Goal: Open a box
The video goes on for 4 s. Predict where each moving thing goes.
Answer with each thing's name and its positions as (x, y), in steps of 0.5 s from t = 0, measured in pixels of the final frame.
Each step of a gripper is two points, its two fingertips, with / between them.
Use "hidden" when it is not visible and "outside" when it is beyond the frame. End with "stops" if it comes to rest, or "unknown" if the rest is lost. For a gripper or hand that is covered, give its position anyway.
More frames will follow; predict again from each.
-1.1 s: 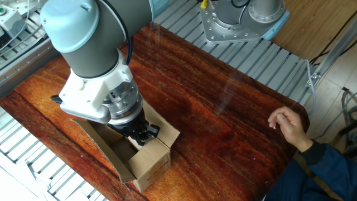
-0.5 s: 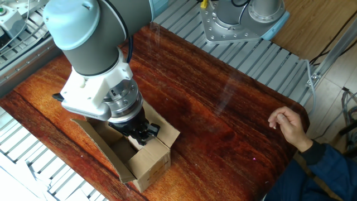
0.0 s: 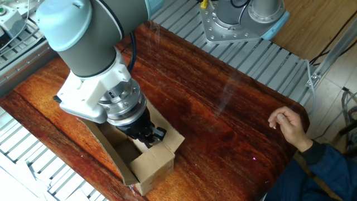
gripper: (152, 145)/(152, 145) (157, 144)/(157, 144) (163, 144)/(163, 143) (173, 159)/(173, 159) (173, 173)/(173, 173) (170, 178)/(170, 177) (167, 168)/(166, 167) (159, 134)/(158, 134) (149, 99)/(148, 99)

